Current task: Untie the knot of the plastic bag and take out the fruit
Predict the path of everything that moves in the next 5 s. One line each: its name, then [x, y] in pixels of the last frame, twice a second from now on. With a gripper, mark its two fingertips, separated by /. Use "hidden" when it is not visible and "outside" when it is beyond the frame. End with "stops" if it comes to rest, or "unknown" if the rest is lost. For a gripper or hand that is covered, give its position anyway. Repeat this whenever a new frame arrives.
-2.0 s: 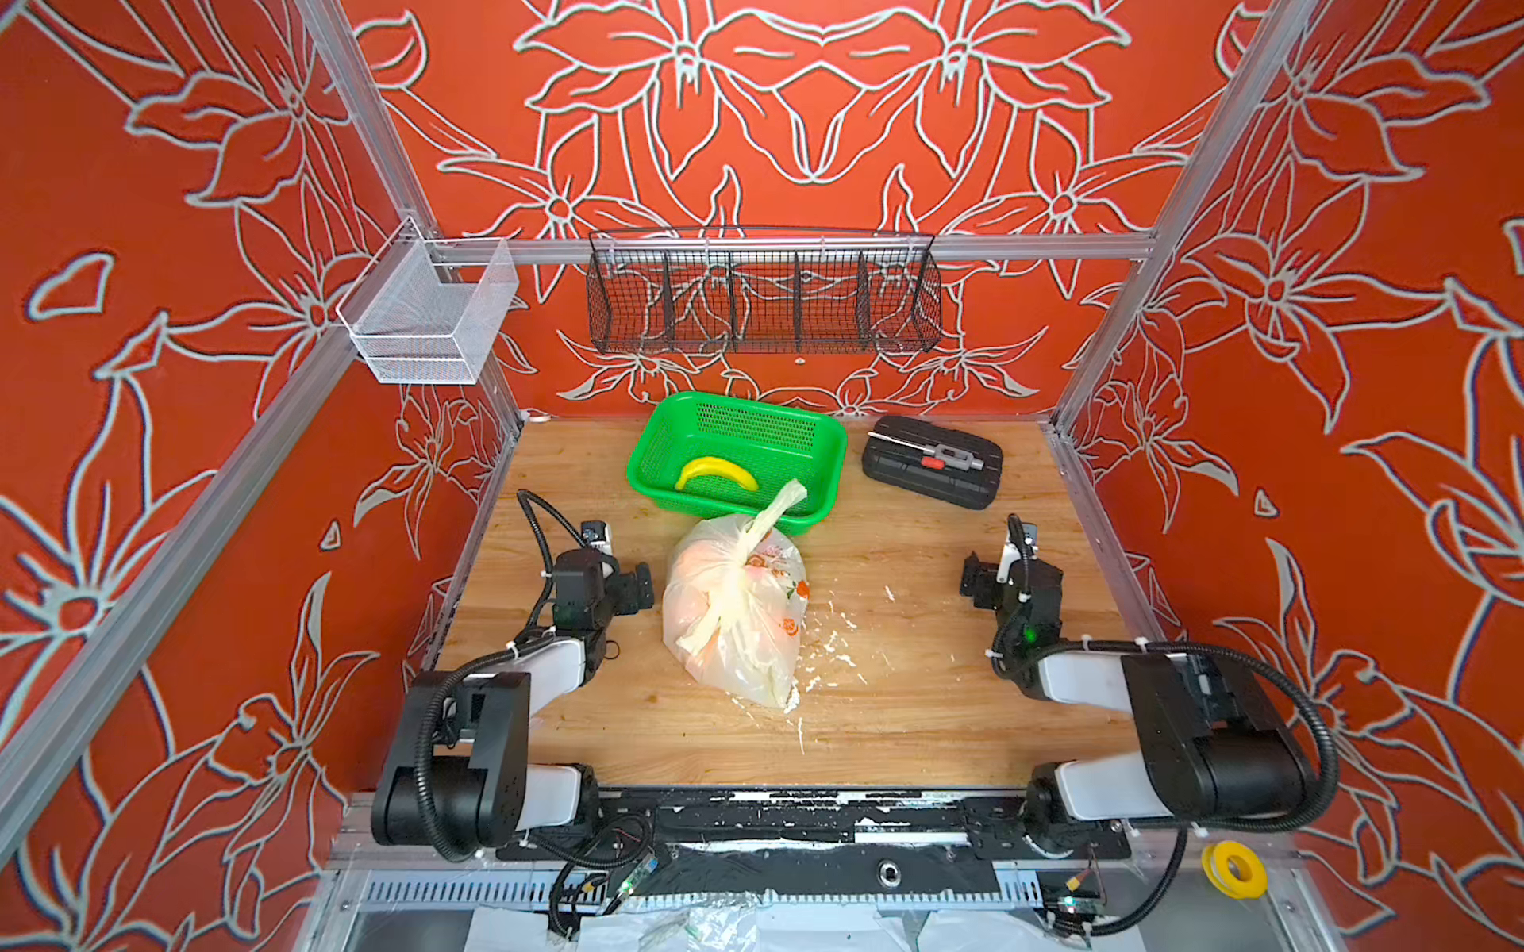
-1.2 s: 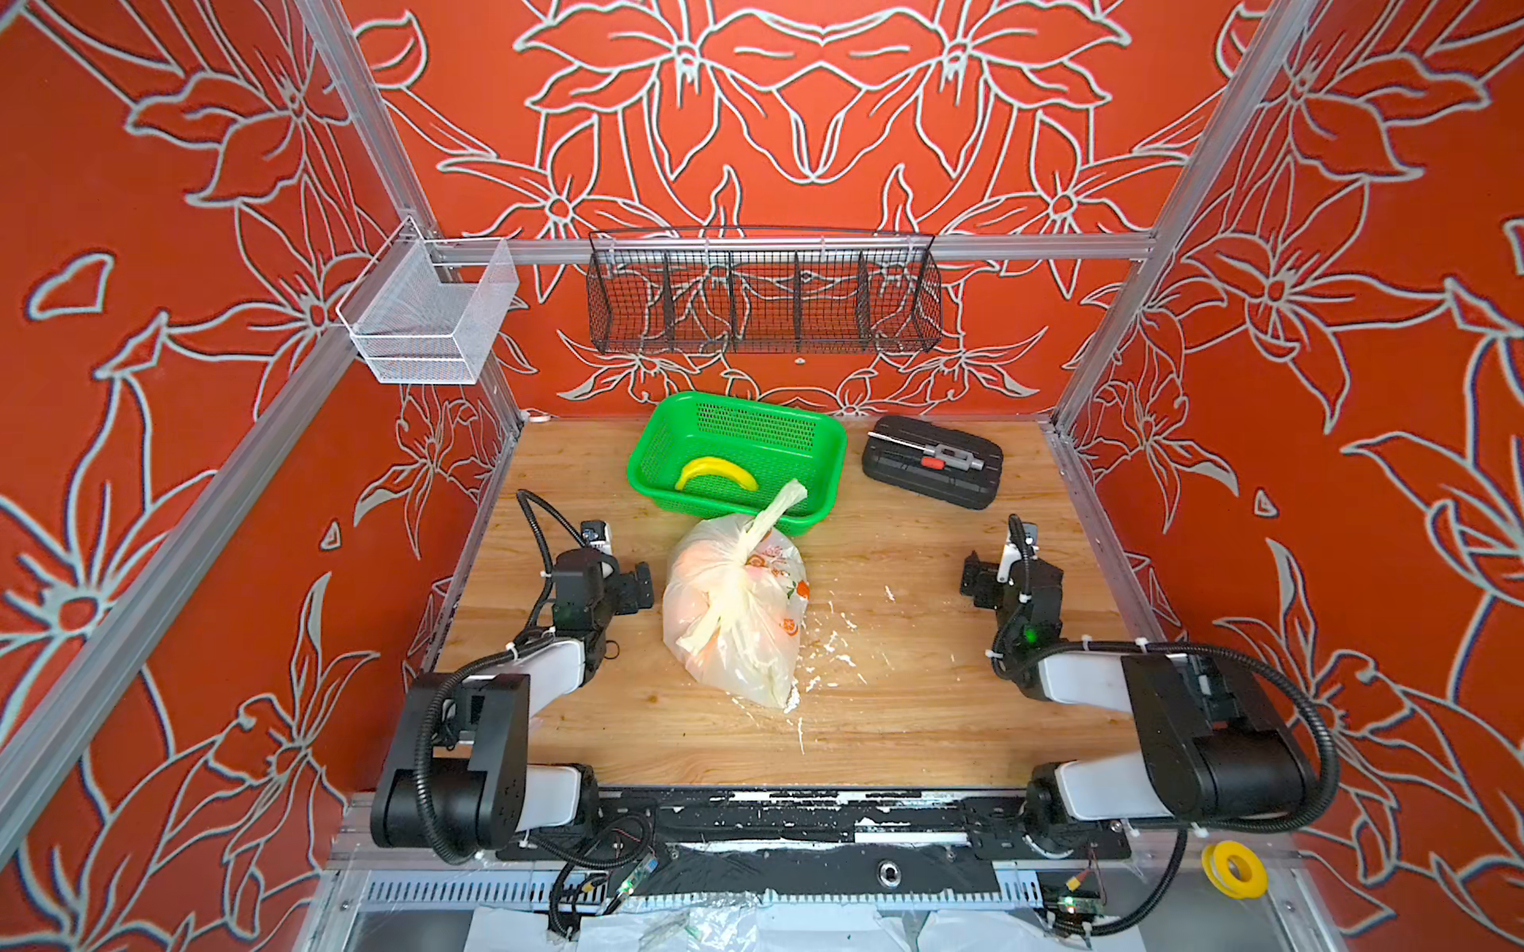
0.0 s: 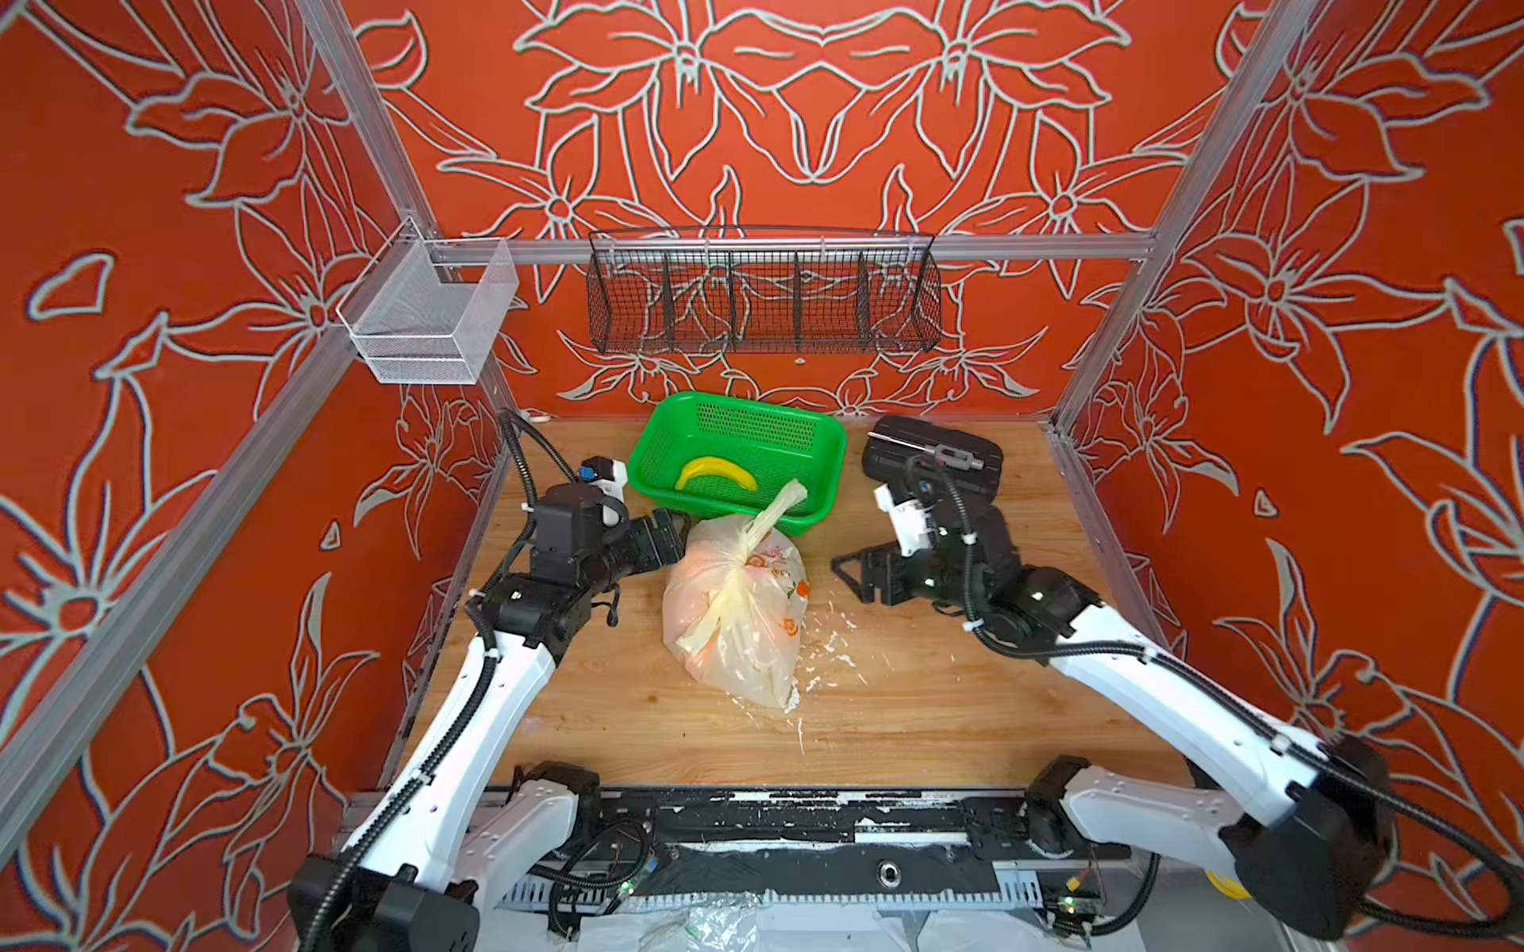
left gripper: [681, 516]/[683, 552] [705, 545]/[698, 576] [738, 562]/[734, 588] [728, 574]/[726, 590] [717, 574]/[715, 588] [705, 574]/[702, 588] [713, 557]/[710, 584] [737, 527]/[730, 560] [752, 544]/[745, 565] [744, 548]/[739, 565] [732, 542]/[728, 558]
right gripper: [831, 562]/[862, 600] [748, 593]/[771, 621] [748, 593]/[769, 619] [764, 605]/[775, 627] [785, 615]/[795, 634] [814, 626]/[824, 645] [788, 594]/[815, 630] [758, 591]/[786, 624] [767, 598]/[786, 626] [781, 612]/[793, 633] [803, 624]/[814, 643]

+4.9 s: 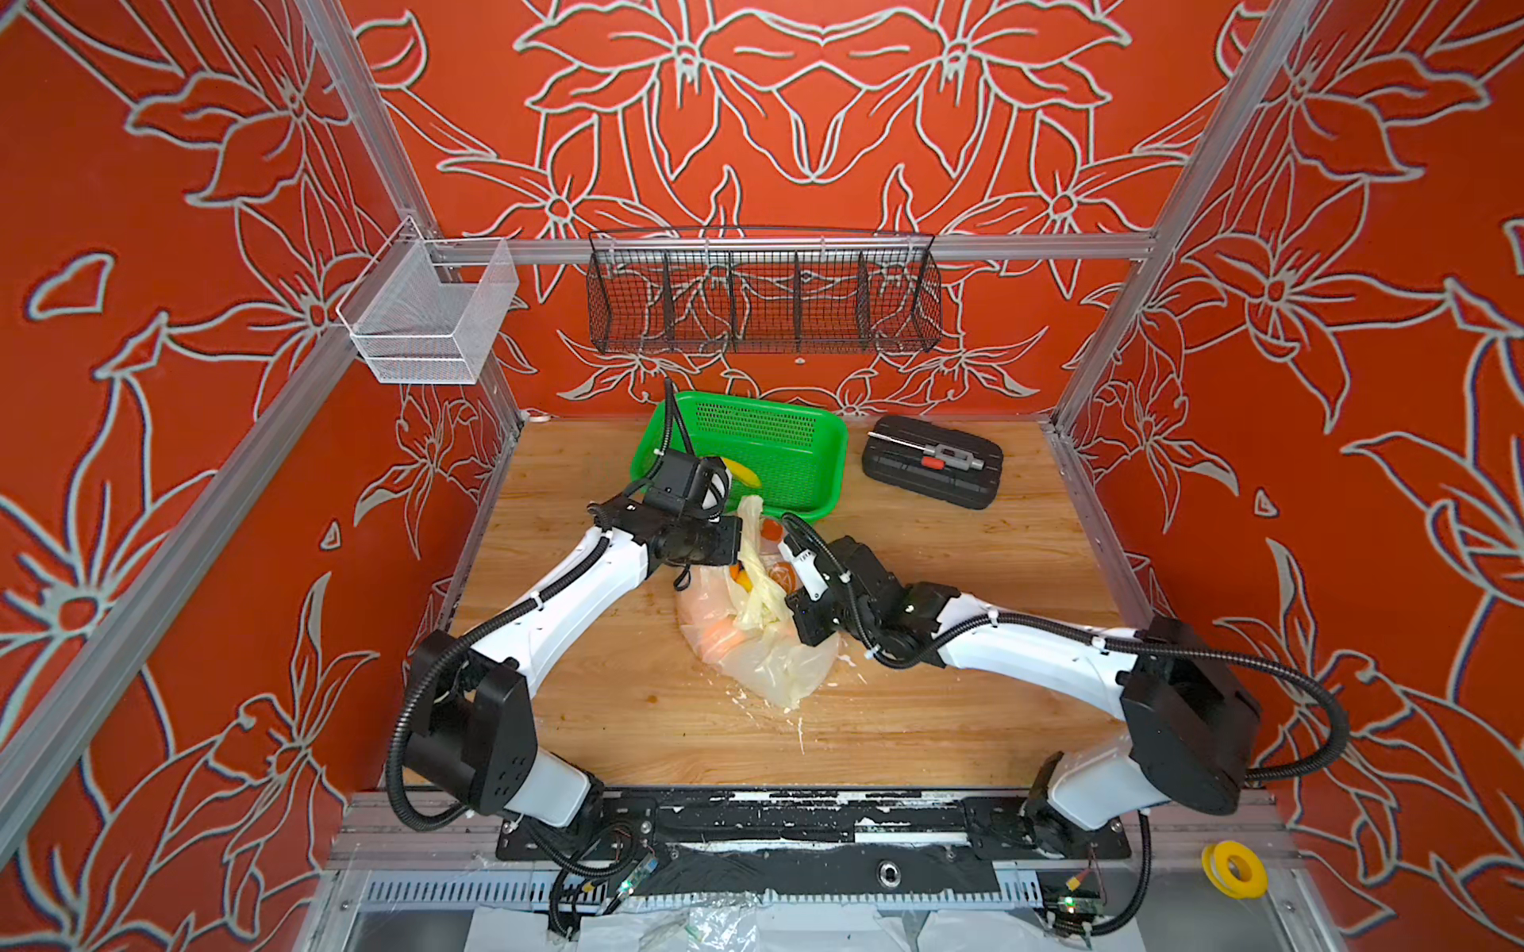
left gripper: [738, 543]/[734, 559] [710, 540]/[707, 555] [707, 547]/[705, 562] [707, 547]/[705, 562] [707, 547]/[705, 562] [683, 564]/[683, 578] [757, 552]/[721, 593] [798, 602]/[748, 638] [771, 557]/[748, 582] [745, 505]/[736, 521] [721, 457]/[712, 468]
right gripper: [795, 621]/[807, 640] [831, 633]/[841, 652] [833, 597]/[862, 643] [764, 588]/[798, 624] [793, 605]/[807, 626] [843, 588]/[853, 607] [845, 588]/[855, 609] [845, 588]/[855, 609] [828, 575]/[856, 619] [811, 603]/[845, 644] [796, 676]/[816, 690]

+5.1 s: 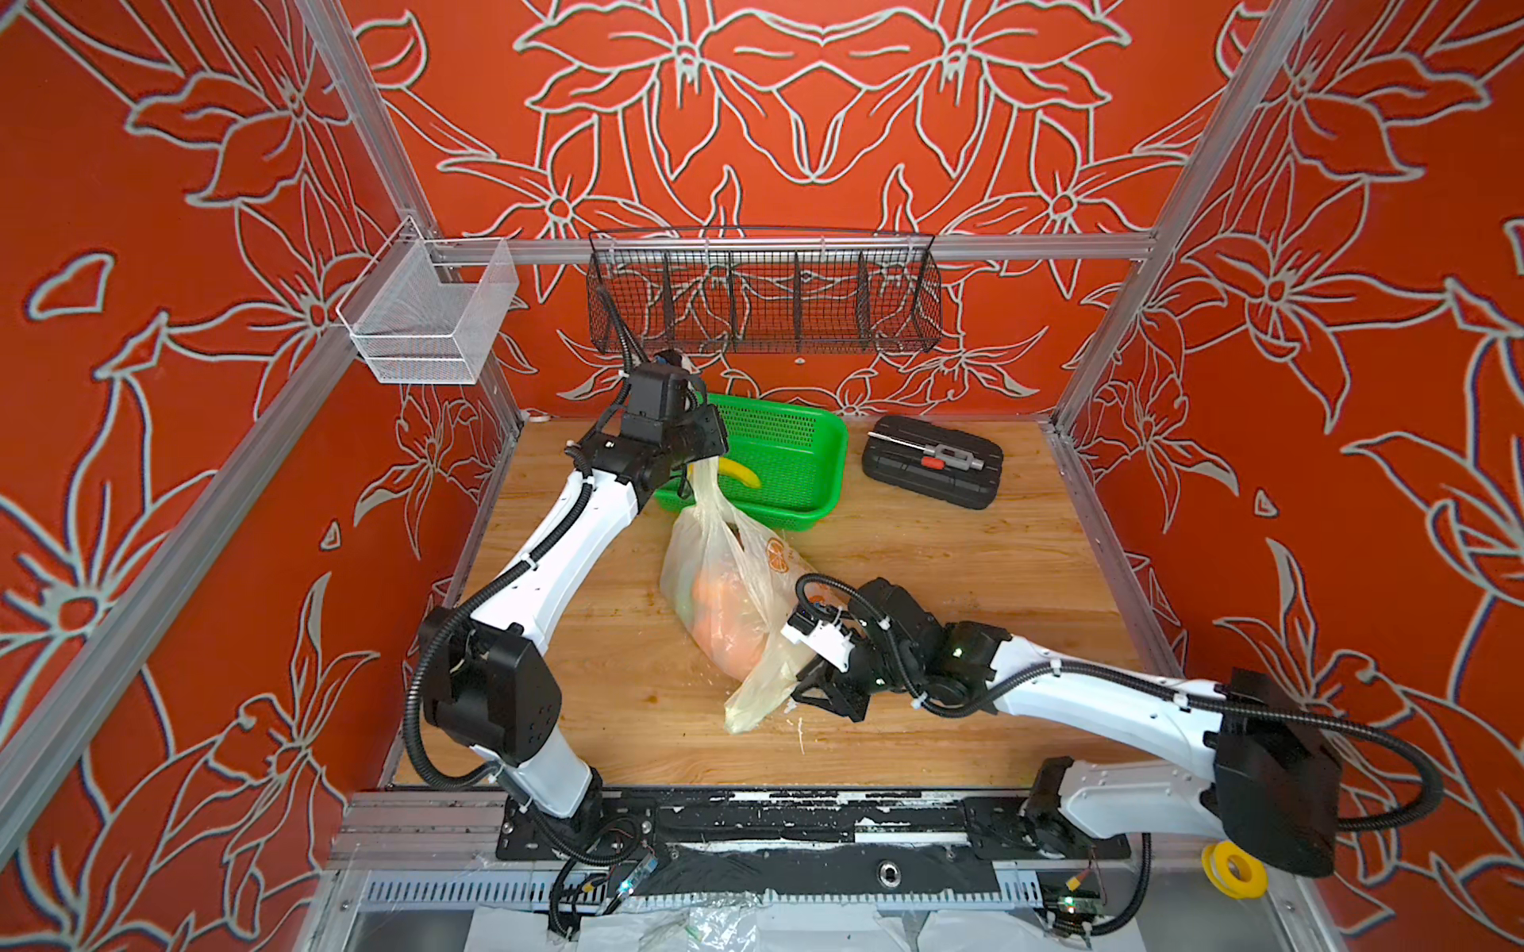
left gripper: [717, 447]/[707, 457] [707, 462]/[703, 501] [715, 536]/[705, 570] [745, 570]/[734, 594] [725, 594]/[718, 608] [680, 646]/[675, 663] [685, 596]/[680, 634] [709, 548]/[704, 587] [707, 540]/[702, 576] [733, 559]/[717, 591] [746, 556]/[733, 576]
right gripper: [793, 690]/[810, 700] [782, 617]/[825, 657] [755, 555]/[780, 593] [761, 566]/[778, 594] [785, 564]/[793, 581] [839, 518]/[843, 535] [833, 494]/[853, 522] [760, 534]/[797, 565] [731, 566]/[759, 589] [774, 571]/[793, 602] [814, 579]/[831, 618]

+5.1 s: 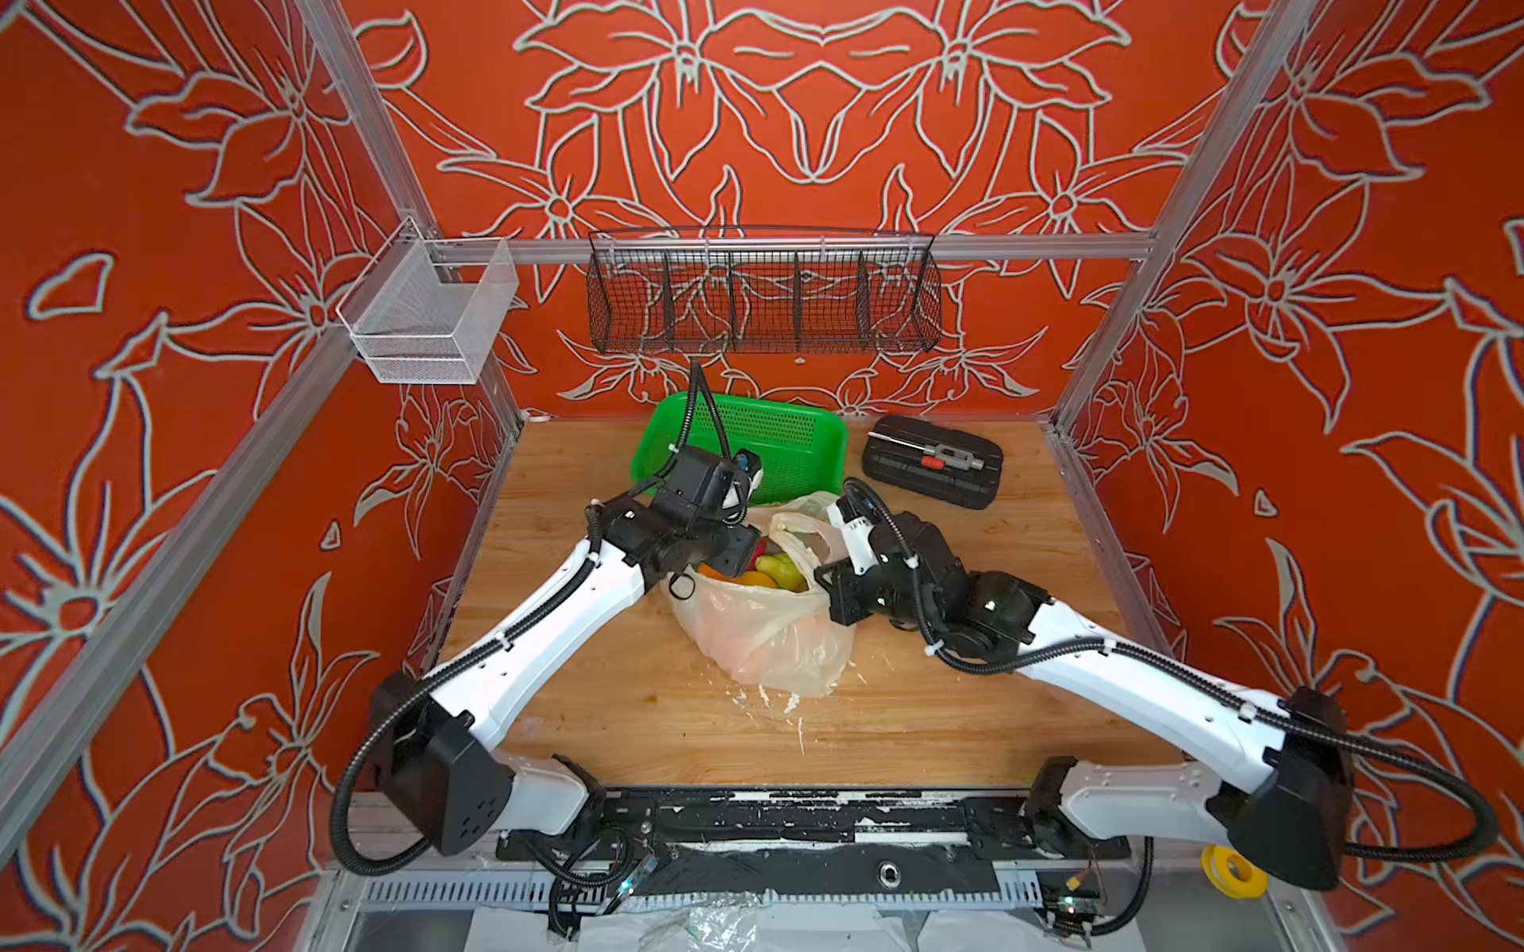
left gripper: [748, 555]/[736, 571] [755, 547]/[743, 559] [729, 486]/[717, 496] [741, 495]/[730, 516] [762, 522]/[752, 556] [775, 572]/[766, 597] [730, 627]/[721, 642] [711, 658]/[704, 674] [696, 651]/[691, 673] [693, 636]/[687, 678] [697, 642]/[690, 690]
right gripper: [822, 581]/[838, 621] [826, 585]/[845, 628] [838, 667]/[855, 692] [830, 635]/[849, 666] [816, 574]/[839, 618] [824, 594]/[832, 628] [842, 638]/[851, 666] [825, 592]/[842, 631] [764, 593]/[791, 633] [727, 594]/[755, 629] [709, 589]/[731, 619]

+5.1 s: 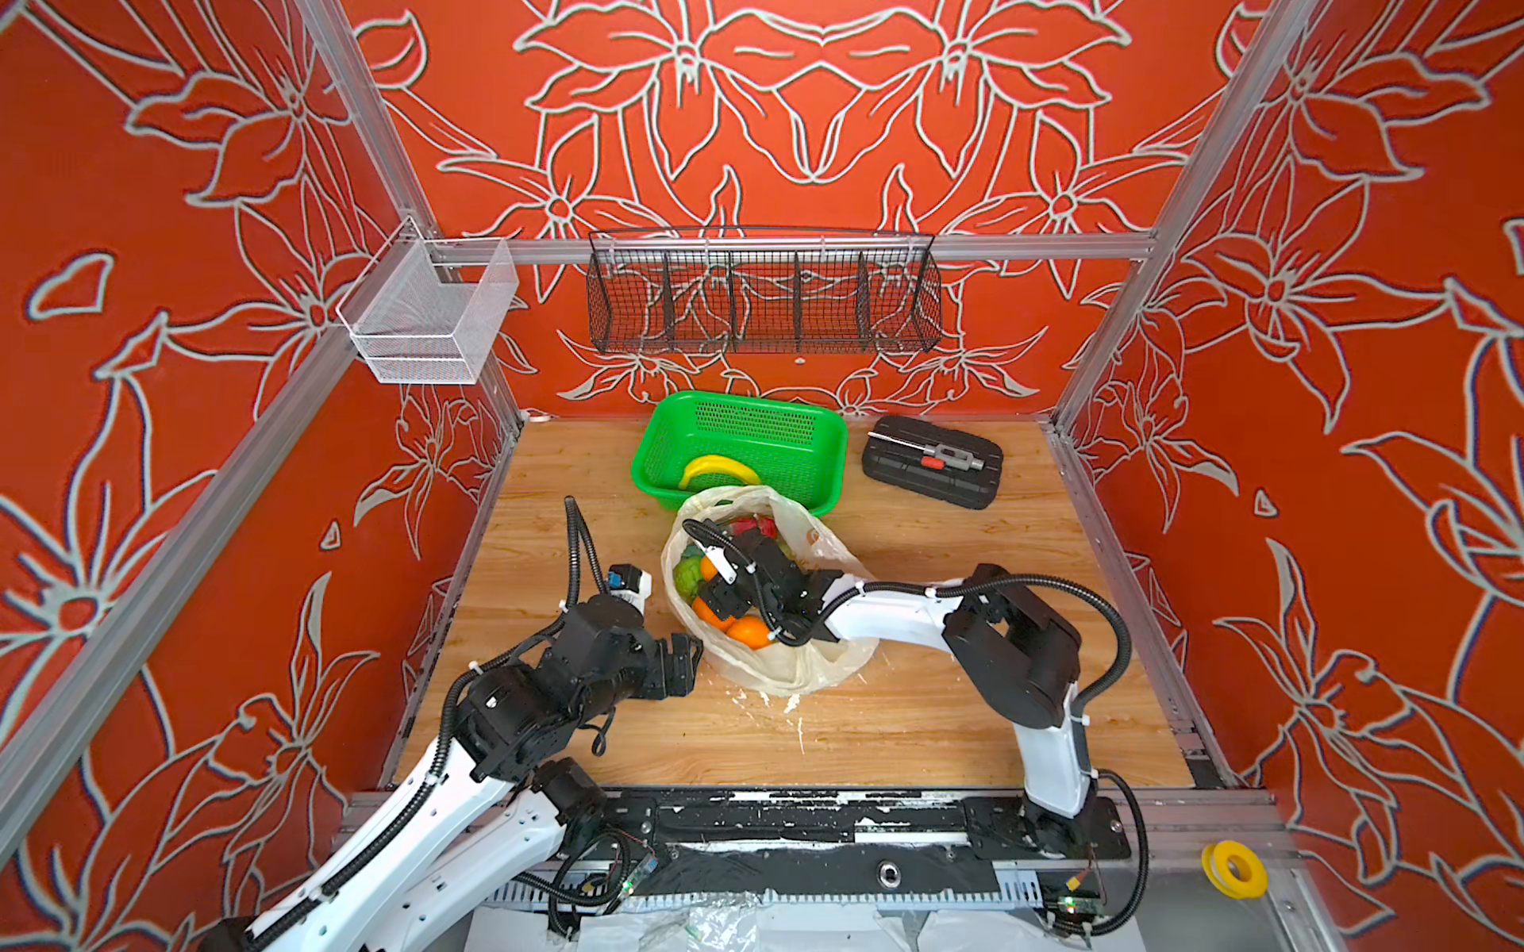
orange fruit: [719, 574] [721, 574] [741, 540] [815, 514] [853, 517] [855, 519] [809, 478] [751, 426] [717, 395] hidden hidden
left gripper: [698, 643]/[691, 693] [700, 643]/[691, 693] [717, 624]/[700, 676] [775, 588]/[730, 643] [834, 551]/[781, 595] [872, 498]/[857, 552] [824, 466]/[813, 512] [764, 425]/[757, 461] [717, 421]/[707, 448] [698, 462]/[678, 481] [693, 483]/[669, 499]
right gripper: [705, 588]/[726, 616] [712, 583]/[736, 609] [726, 552]/[753, 588] [794, 513]/[825, 551] [832, 507]/[865, 541] [838, 507]/[867, 543] [860, 510]/[891, 553] [886, 514]/[922, 566] [902, 522]/[940, 578] [905, 535]/[943, 590] [913, 541]/[951, 598]

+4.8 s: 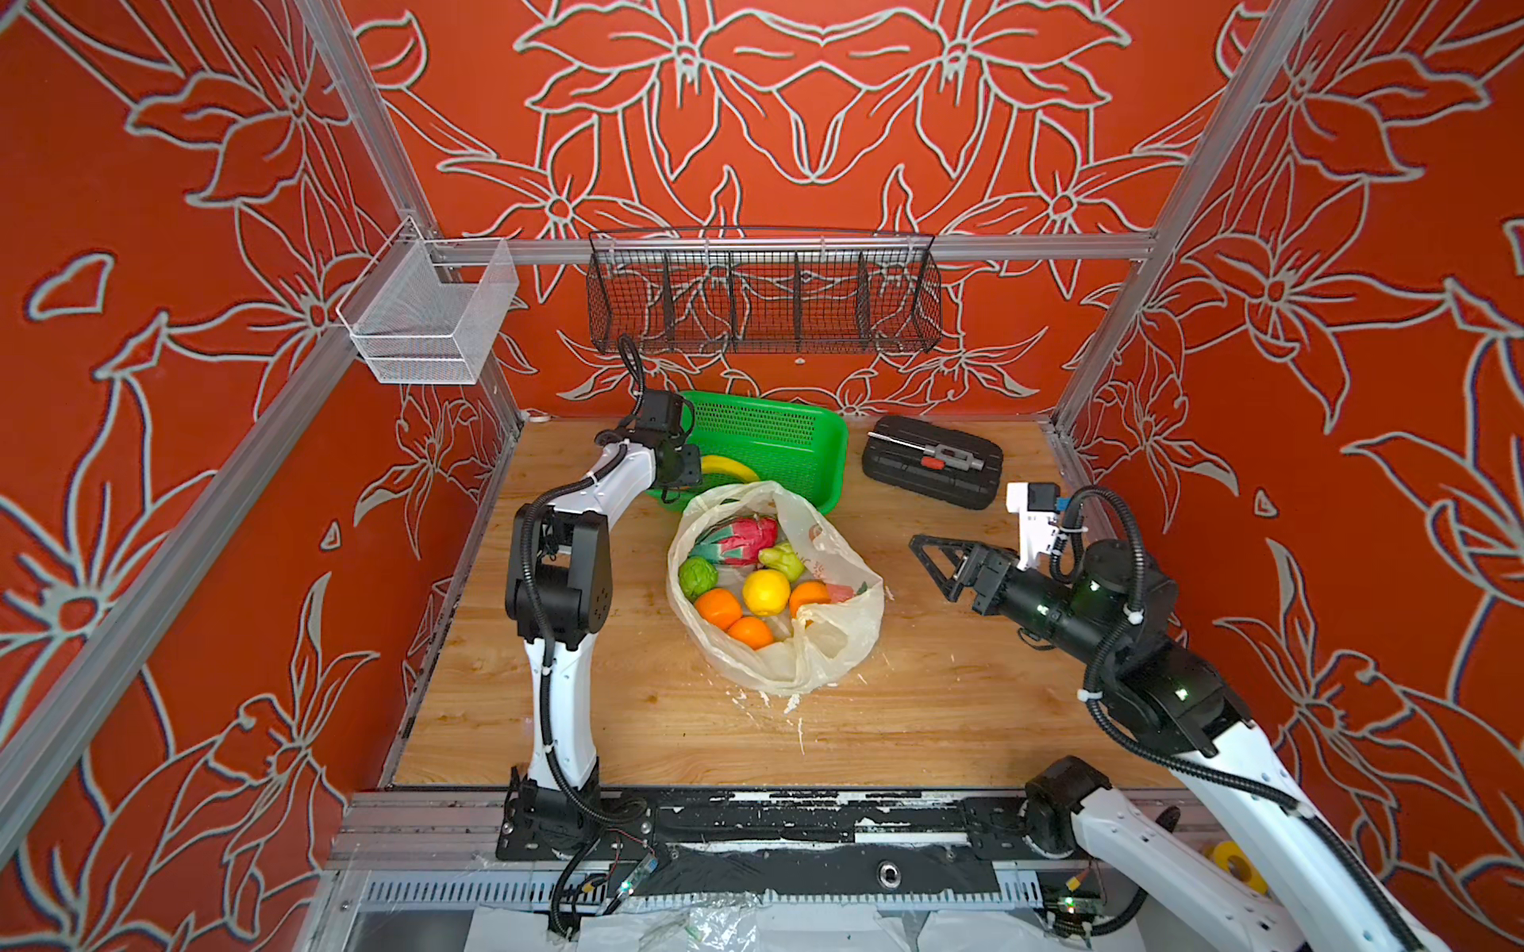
yellow banana: [719, 469] [708, 477] [694, 480] stops
left gripper: [695, 476]/[674, 493] [690, 491]/[662, 507] [686, 493]/[649, 509] [681, 482]/[645, 504] [683, 500]/[676, 538] [705, 607]/[695, 643] [691, 635]/[686, 655] [683, 647]/[679, 664] [681, 645]/[676, 662] [692, 629]/[679, 660] [702, 614]/[681, 658]
right gripper: [912, 540]/[950, 597] [914, 543]/[952, 600] [912, 543]/[950, 600] [874, 543]/[917, 591] [817, 569]/[860, 609] [767, 593]/[795, 621] [731, 659]/[743, 683] [736, 614]/[753, 643] [736, 585]/[745, 612] [737, 577]/[750, 605] [738, 568]/[754, 598]

